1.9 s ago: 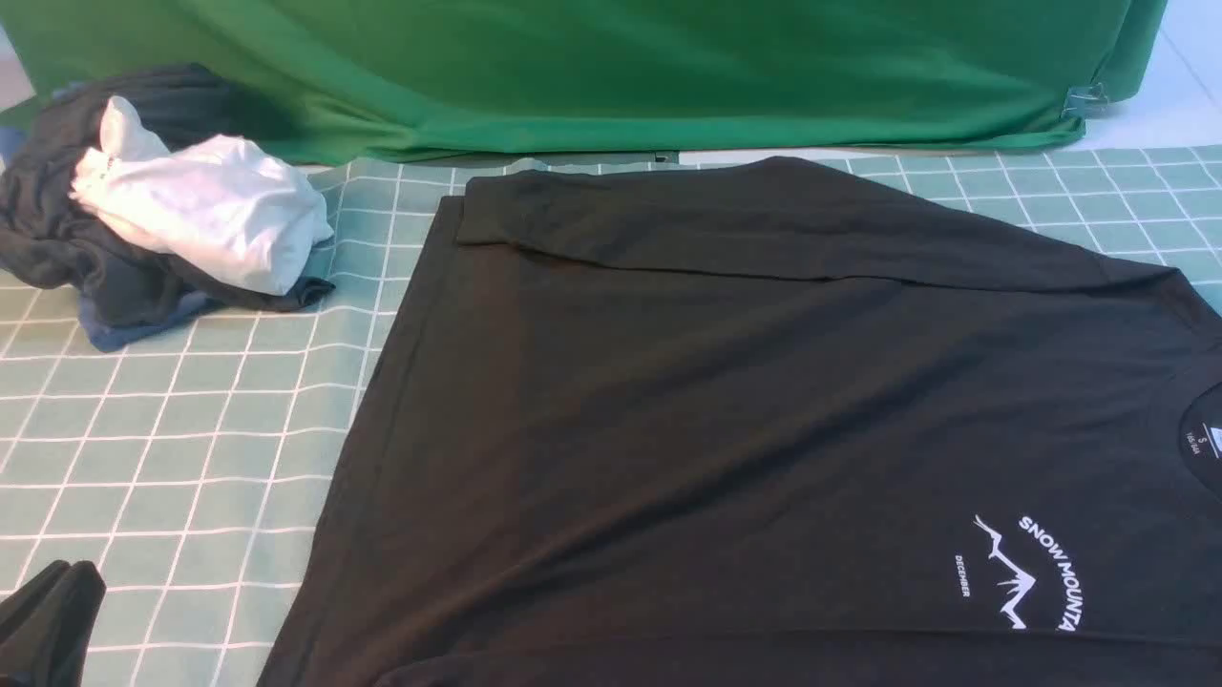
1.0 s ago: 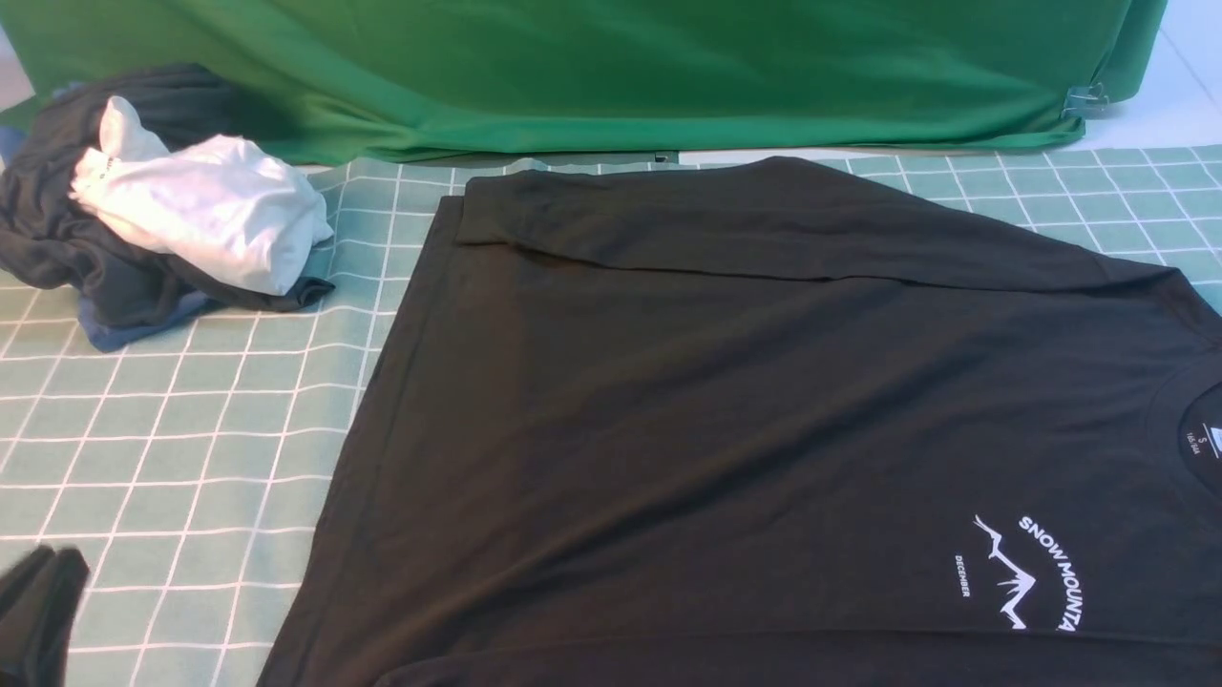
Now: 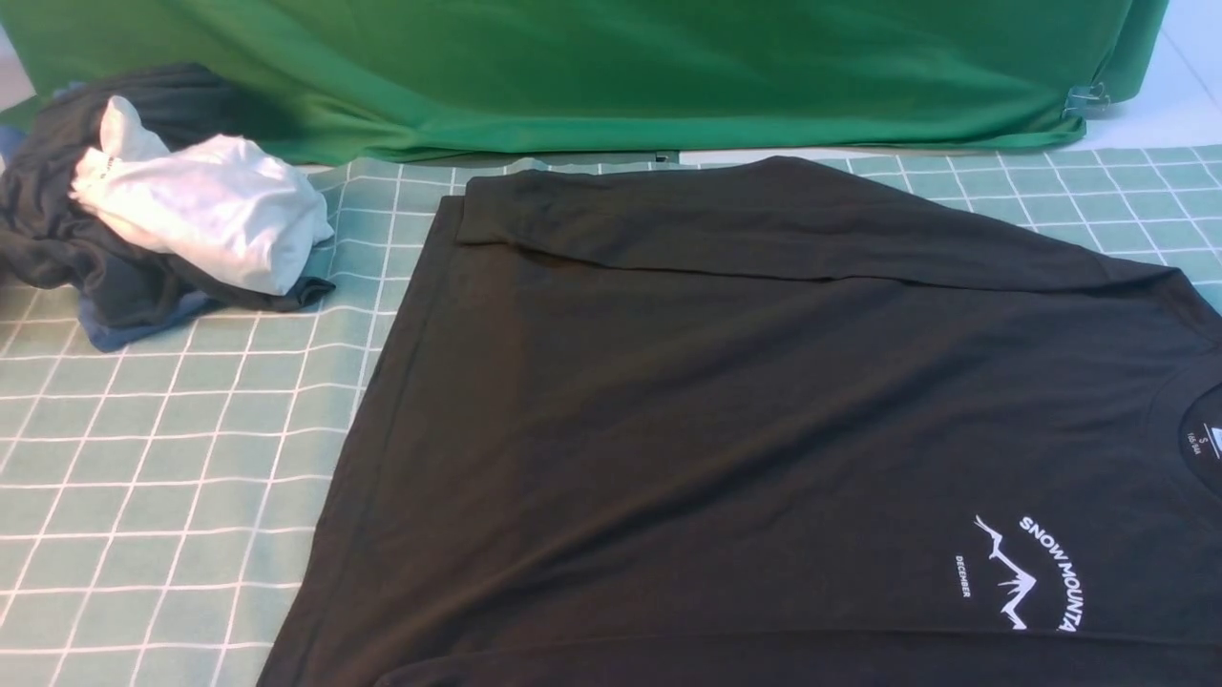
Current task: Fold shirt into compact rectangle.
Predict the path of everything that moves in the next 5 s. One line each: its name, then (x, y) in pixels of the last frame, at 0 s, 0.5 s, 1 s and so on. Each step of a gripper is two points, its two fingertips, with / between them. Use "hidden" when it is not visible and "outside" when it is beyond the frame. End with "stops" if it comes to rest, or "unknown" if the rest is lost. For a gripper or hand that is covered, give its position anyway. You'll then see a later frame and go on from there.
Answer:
robot's left gripper: outside outside outside outside outside outside (329, 352)/(333, 353) (380, 295)/(383, 297) (415, 311)/(418, 312) (405, 274)/(445, 300) (412, 174)/(459, 171)
robot's right gripper: outside outside (1215, 465)/(1219, 464) (1204, 453)/(1209, 451) (1202, 449)/(1210, 447) stops

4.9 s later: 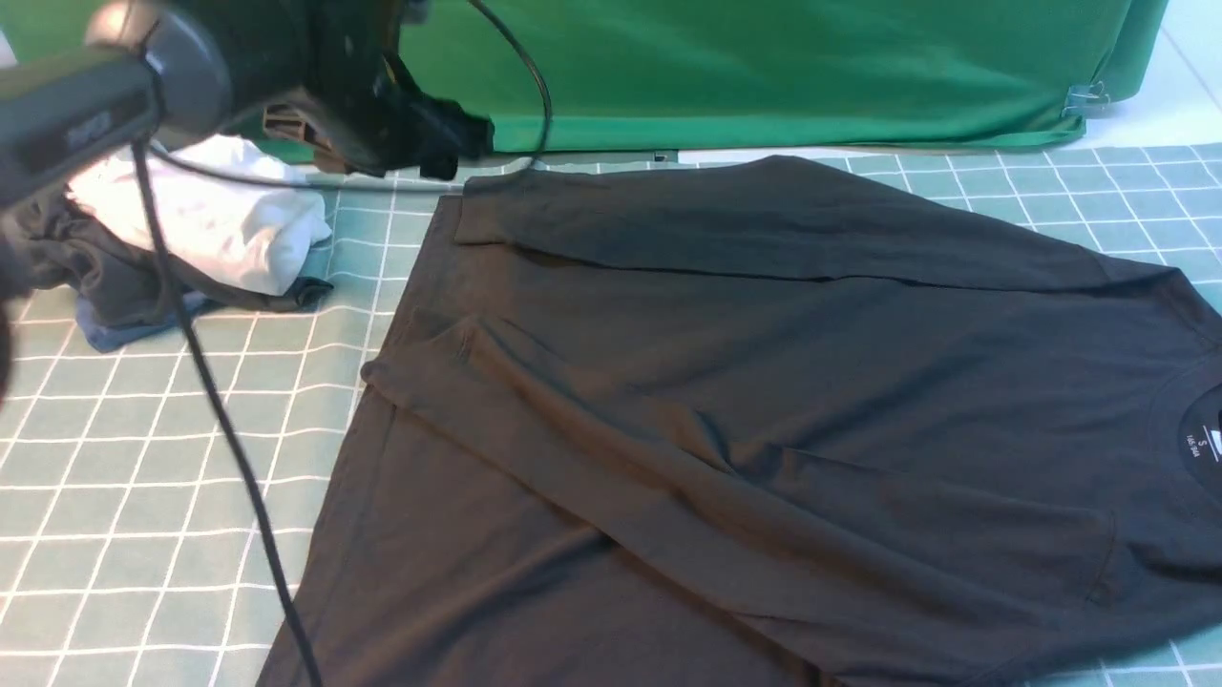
black long-sleeve shirt: (768, 450) (768, 450) (768, 450) (768, 451) (768, 459) (766, 468) (764, 471) (764, 471) (764, 471) (757, 477) (751, 484)
robot's left gripper: (396, 171)/(449, 175) (454, 210)/(496, 206) (486, 230)/(498, 230) (474, 167)/(476, 167) (446, 121)/(448, 121) (372, 376)/(375, 376) (361, 494)/(383, 494) outside outside outside outside
robot's right gripper: (1195, 448)/(1218, 443) (1194, 448)/(1219, 443) (1193, 449)/(1219, 445) (1193, 460)/(1220, 453) (1193, 454)/outside (1192, 454)/outside (1190, 451)/outside (1189, 438)/outside (1188, 411)/outside (1218, 499)/outside outside

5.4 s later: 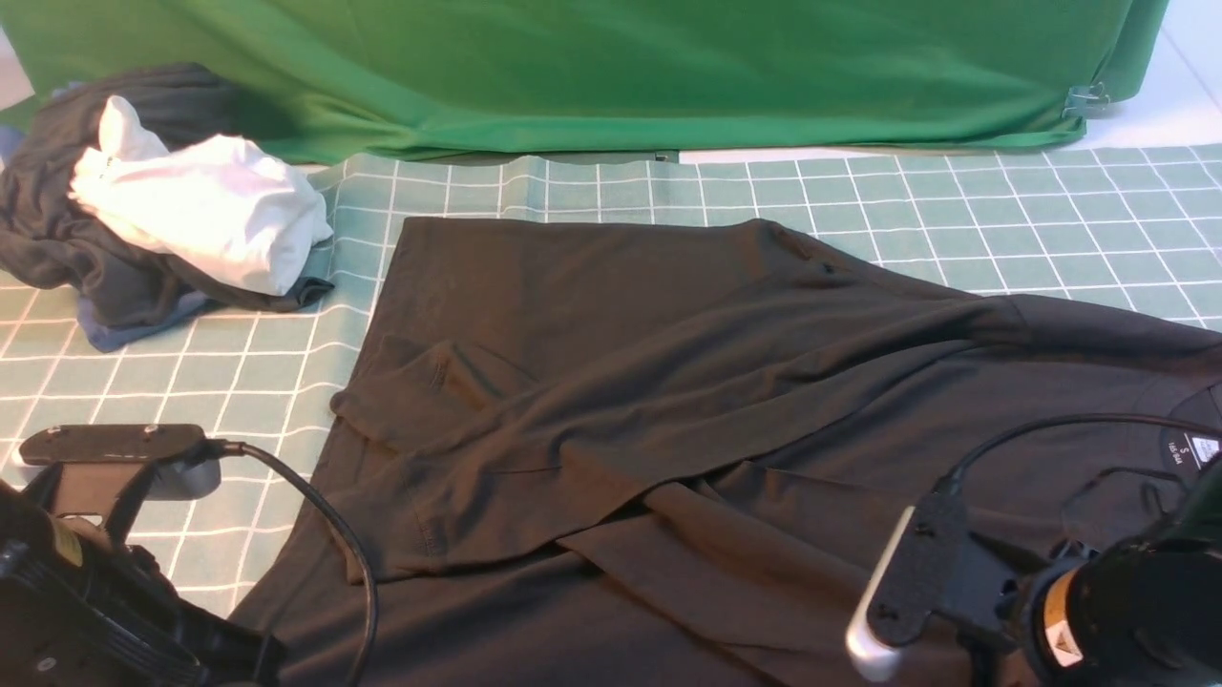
black long-sleeve shirt: (748, 489) (748, 492) (760, 477) (772, 432) (784, 387) stops
robot's left gripper: outside outside (201, 533)/(201, 533) (362, 270)/(362, 270) (431, 194)/(432, 194) (430, 219)/(434, 219) (355, 156)/(406, 153) (721, 295)/(722, 295) (752, 337)/(753, 337) (664, 207)/(665, 207) (596, 176)/(597, 176)
robot's right gripper: outside outside outside (1021, 452)/(1023, 448) (958, 328)/(960, 325) (902, 312)/(906, 307) (892, 265)/(936, 230) (994, 185)/(998, 183) (997, 199)/(1000, 197) (1001, 228)/(1005, 226) (1174, 265)/(1179, 263)

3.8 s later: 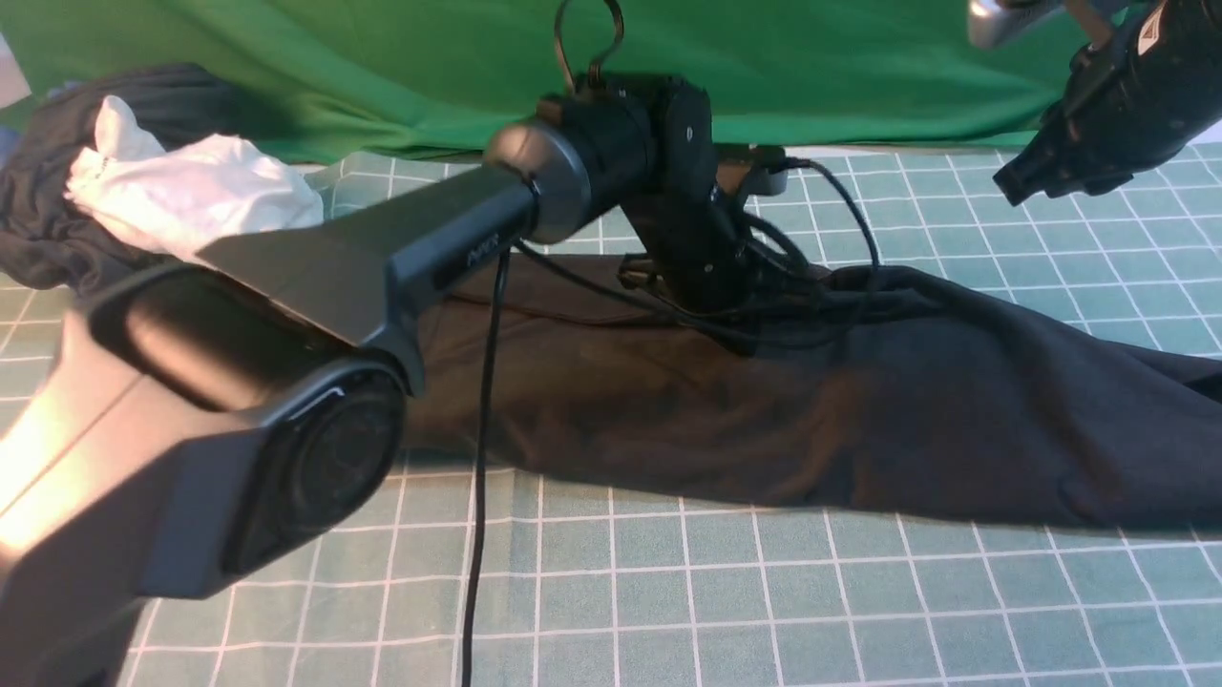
robot's left gripper: (758, 350)/(759, 350) (702, 250)/(703, 250) (606, 128)/(606, 128) (587, 374)/(588, 374) (561, 417)/(561, 417) stops
robot's right gripper: (1000, 197)/(1003, 195) (993, 206)/(996, 205) (1055, 258)/(1059, 256) (1161, 310)/(1195, 306) (1083, 373)/(1129, 367) (1094, 392)/(1099, 391) (1142, 326)/(1146, 325) (1143, 314)/(1178, 308) (1145, 367)/(1197, 360) (1156, 409)/(1164, 408) (1205, 289)/(1208, 289)

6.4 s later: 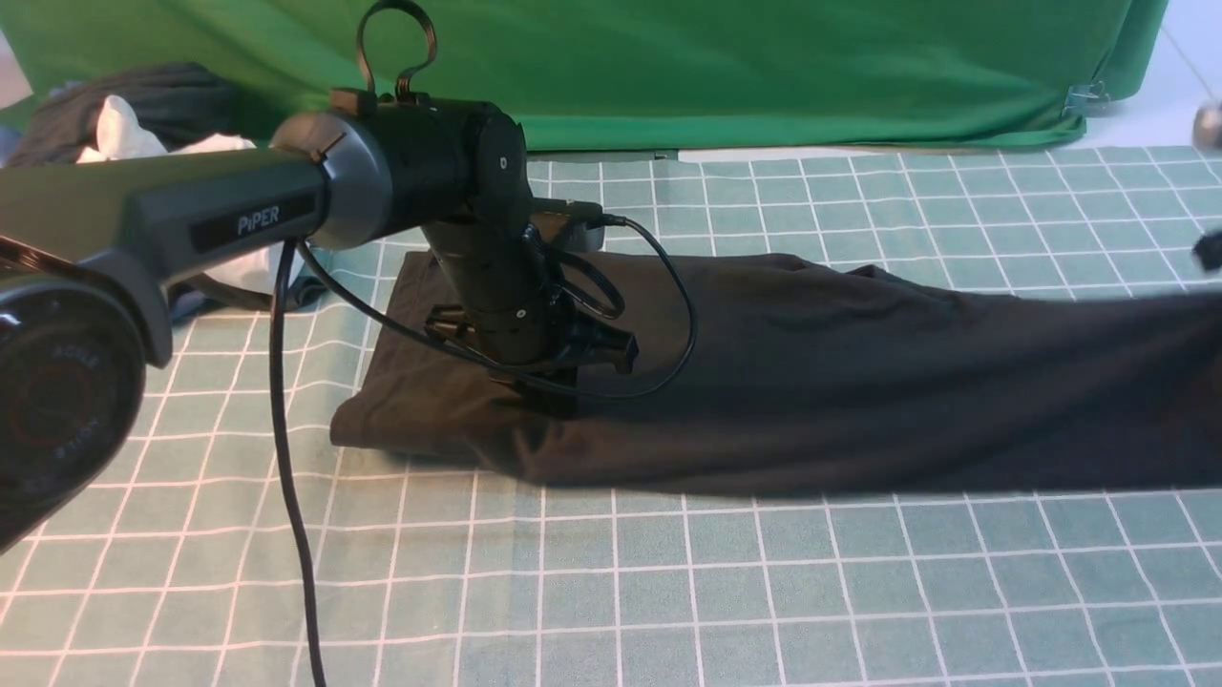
robot's left gripper: (565, 413)/(566, 413) (565, 413)/(565, 413) (555, 383)/(556, 383) (565, 323)/(566, 323) (535, 357)/(535, 357) (419, 239)/(422, 239) (420, 242)/(475, 237) (458, 259)/(489, 261) (454, 228)/(454, 228) (401, 226)/(402, 226) (347, 246)/(383, 257)
robot's right gripper: (1192, 317)/(1198, 316) (1171, 355)/(1177, 355) (1197, 304)/outside (1095, 268)/(1097, 269) (1020, 353)/(1022, 353) (1065, 280)/(1070, 279) (1024, 270)/(1031, 268) (1020, 270)/(1030, 268) (1019, 271)/(1031, 268) (1020, 277)/(1033, 274) (1034, 279)/(1050, 275)

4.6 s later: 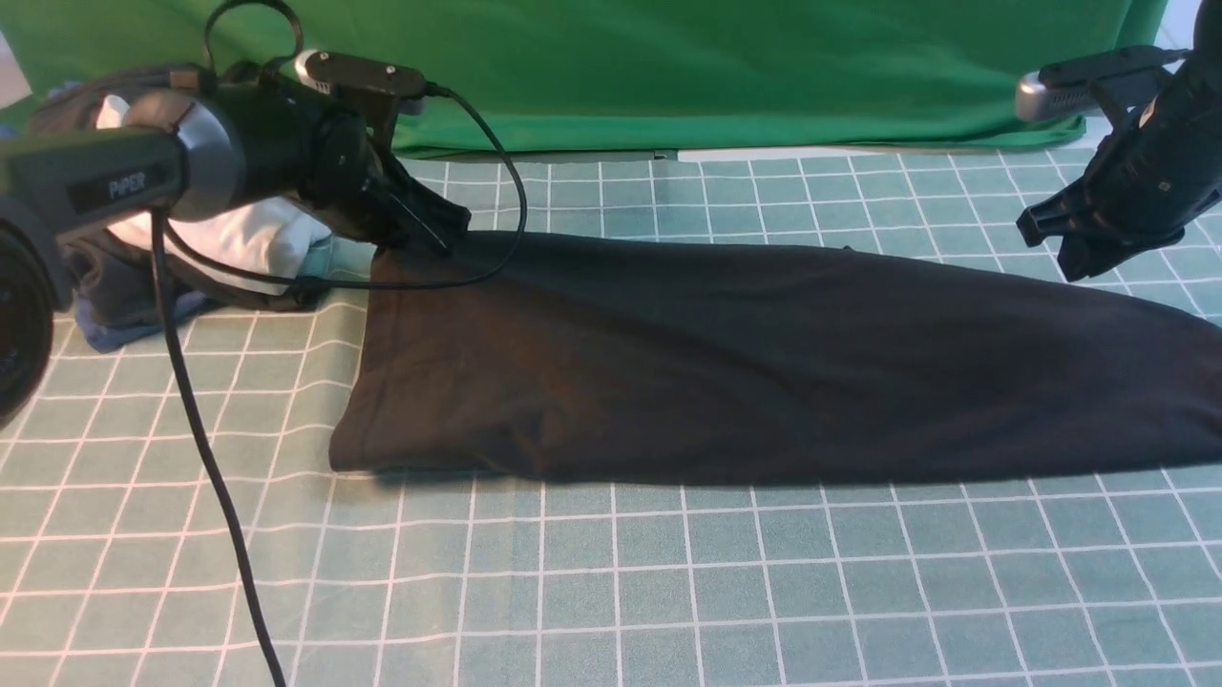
black long-sleeve shirt: (779, 365) (779, 368) (779, 368) (779, 370) (779, 370) (779, 370) (782, 370) (793, 366) (769, 361) (688, 367) (630, 376)
robot's left gripper: (398, 231)/(399, 231) (319, 237)/(366, 250) (420, 256)/(421, 256) (440, 467)/(441, 467) (411, 442)/(412, 442) (338, 437)/(339, 437) (326, 490)/(327, 491) (327, 492)/(327, 492) (328, 484)/(329, 484) (322, 445)/(322, 445) (189, 377)/(191, 377)
robot's right gripper: (1020, 279)/(1034, 275) (1045, 264)/(1063, 260) (1099, 272)/(1119, 267) (1105, 306)/(1125, 301) (1210, 295)/outside (1176, 365)/outside (1157, 395)/(1204, 402) outside (1073, 154)/(1075, 154) (654, 176)/(657, 176) (410, 367)/(413, 367)

